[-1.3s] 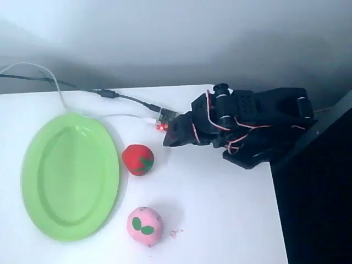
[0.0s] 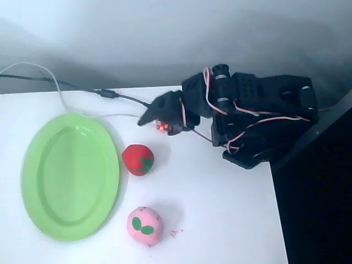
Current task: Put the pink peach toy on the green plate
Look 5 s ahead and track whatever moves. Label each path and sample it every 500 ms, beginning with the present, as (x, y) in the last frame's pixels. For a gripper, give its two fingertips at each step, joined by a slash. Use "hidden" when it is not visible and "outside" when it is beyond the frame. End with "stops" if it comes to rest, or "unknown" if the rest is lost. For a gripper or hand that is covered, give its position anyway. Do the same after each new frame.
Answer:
pink peach toy: (145, 226) (145, 226) (145, 226) (144, 230) (144, 243) (103, 213) (80, 181) (80, 176) (87, 179) stops
gripper: (121, 116)/(144, 124) (108, 182)/(144, 193) (124, 248)/(167, 249) outside/(154, 263) outside (65, 228)/(71, 227) (46, 179)/(51, 179) (46, 176)/(52, 176) (43, 175)/(82, 171) (20, 160)/(64, 159) (51, 121)/(53, 122)

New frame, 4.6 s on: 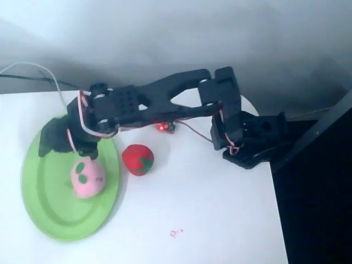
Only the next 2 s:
gripper: (14, 151)/(58, 151) (61, 120)/(61, 120) (121, 131)/(121, 131) (139, 136)/(139, 136) (161, 143)/(161, 143)

